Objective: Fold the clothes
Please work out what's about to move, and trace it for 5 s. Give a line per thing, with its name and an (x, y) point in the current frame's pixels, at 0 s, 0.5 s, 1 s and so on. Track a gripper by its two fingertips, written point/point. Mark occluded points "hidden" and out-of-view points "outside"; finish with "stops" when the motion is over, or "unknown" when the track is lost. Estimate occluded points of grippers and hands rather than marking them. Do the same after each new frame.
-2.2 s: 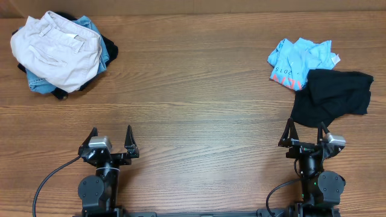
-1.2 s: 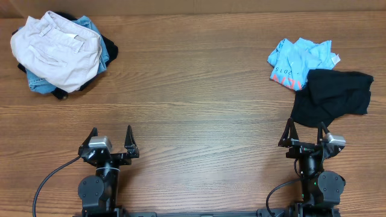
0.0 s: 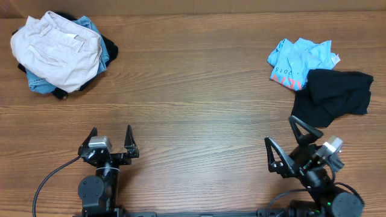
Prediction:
black t-shirt: (331, 96) (331, 96) (331, 96) (331, 96) (331, 96) (324, 89) (271, 95) (219, 124) (216, 125) stops
robot's left gripper: (96, 129)/(128, 126) (96, 129)/(128, 126) (96, 129)/(128, 126) (96, 129)/(128, 126) (96, 129)/(128, 126) (96, 129)/(128, 126) (96, 129)/(128, 126) (96, 129)/(128, 126) (96, 129)/(128, 126) (96, 129)/(128, 126) (123, 122)/(152, 144)
robot's right gripper: (267, 137)/(290, 117) (310, 52)/(341, 66) (307, 71)/(332, 80) (299, 81)/(325, 86) (306, 80)/(327, 83) (332, 59)/(333, 59) (245, 77)/(245, 77) (187, 81)/(187, 81) (198, 75)/(218, 73) (258, 95)/(290, 112) (267, 101)/(298, 121)

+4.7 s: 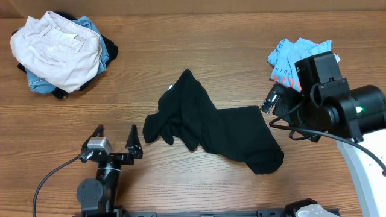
black t-shirt: (214, 125) (214, 125) (214, 125) (214, 125) (214, 125) (214, 125) (214, 125) (214, 125) (197, 116) (167, 112) (147, 109)
robot's left gripper: (100, 127)/(131, 126) (125, 111)/(156, 142) (113, 100)/(148, 109) (173, 122)/(201, 132) (177, 131)/(206, 136) (178, 137)/(200, 142) (185, 138)/(202, 144) (193, 140)/(193, 140) (143, 58)/(143, 58) (80, 50)/(80, 50) (84, 56)/(85, 56)
robot's right gripper: (264, 104)/(296, 123) (267, 101)/(298, 121) (266, 93)/(296, 113) (266, 92)/(297, 112) (267, 92)/(298, 111) (267, 91)/(298, 110) (267, 90)/(298, 110) (267, 91)/(298, 110) (251, 86)/(275, 108) (180, 129)/(206, 145) (169, 158)/(192, 152)

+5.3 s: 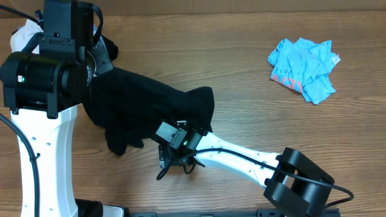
black t-shirt: (147, 109) (146, 108) (145, 108) (166, 119) (187, 124) (201, 106) stops
light blue printed t-shirt: (305, 68) (305, 68) (305, 68) (305, 68) (305, 68) (305, 68) (309, 68) (332, 71) (345, 72) stops
robot's left gripper: (86, 58)/(87, 58) (89, 60)/(89, 60) (96, 68)/(97, 68) (97, 110)/(97, 110) (107, 39)/(107, 39) (128, 42)/(154, 35) (146, 61)/(177, 57) (145, 69)/(176, 65) (126, 84)/(157, 78) (138, 99)/(165, 93) (142, 100)/(168, 95)
robot's right gripper: (165, 160)/(187, 158) (171, 160)/(182, 159) (203, 134)/(203, 134) (264, 112)/(264, 112) (276, 69)/(276, 69) (246, 36)/(270, 52) (290, 61)/(290, 61) (329, 83)/(330, 83) (268, 59)/(288, 72) (246, 71)/(258, 77) (267, 74)/(270, 75)

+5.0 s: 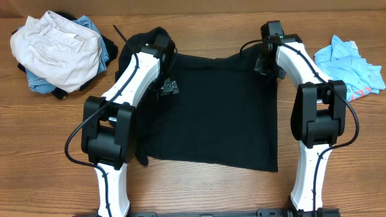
robot's left gripper: (142, 100)/(168, 95) (136, 101)/(165, 96) (121, 121)/(158, 115) (145, 153)/(175, 145) (141, 172)/(162, 163) (137, 162)/(157, 152) (141, 163)/(153, 157) (146, 156)/(146, 156) (137, 150)/(137, 150) stops
robot's right gripper: (267, 74)/(270, 75) (284, 64)/(301, 70) (282, 74)/(302, 89) (265, 108)/(285, 129) (258, 113)/(279, 133) (257, 109)/(278, 130) (257, 114)/(279, 135) (263, 120)/(284, 142) (268, 150)/(281, 175) (269, 151)/(279, 180) (271, 164)/(275, 177)

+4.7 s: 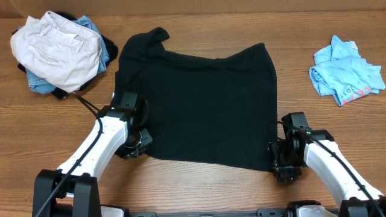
black t-shirt: (199, 105) (199, 105) (201, 110) (200, 103) (200, 99) (200, 98) (200, 98) (200, 98) (200, 98) (198, 98) (196, 99)
robot's left gripper: (138, 150)/(138, 150) (138, 151)/(138, 151) (136, 144)/(136, 144) (134, 122)/(134, 122) (129, 111)/(129, 111) (132, 112)/(133, 111) (108, 119)/(137, 109) (117, 135)/(134, 127) (111, 143)/(115, 140) (121, 132)/(121, 132) (108, 144)/(108, 144)
robot's right gripper: (270, 156)/(277, 178) (270, 164)/(274, 176) (280, 172)/(281, 174) (277, 144)/(278, 146) (282, 124)/(282, 125) (281, 124)/(281, 126) (286, 103)/(299, 131) (280, 108)/(298, 134) (280, 105)/(297, 130) stops

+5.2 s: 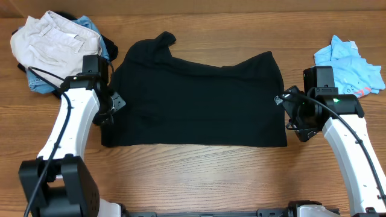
robot's left gripper: (111, 115)/(111, 115) (129, 105)/(129, 105) (132, 83)/(141, 78) (152, 33)/(179, 26) (152, 25)/(178, 32) (157, 37)/(180, 47) (152, 33)/(173, 41) (161, 39)/(161, 39) (162, 43)/(162, 43) stops
robot's right gripper: (278, 103)/(296, 129) (277, 105)/(294, 130) (274, 94)/(292, 117) (272, 56)/(295, 74) (265, 70)/(288, 85) (264, 70)/(287, 86) (264, 70)/(287, 86) (264, 61)/(286, 76) (264, 41)/(285, 53) (265, 53)/(278, 61) (264, 60)/(270, 62)

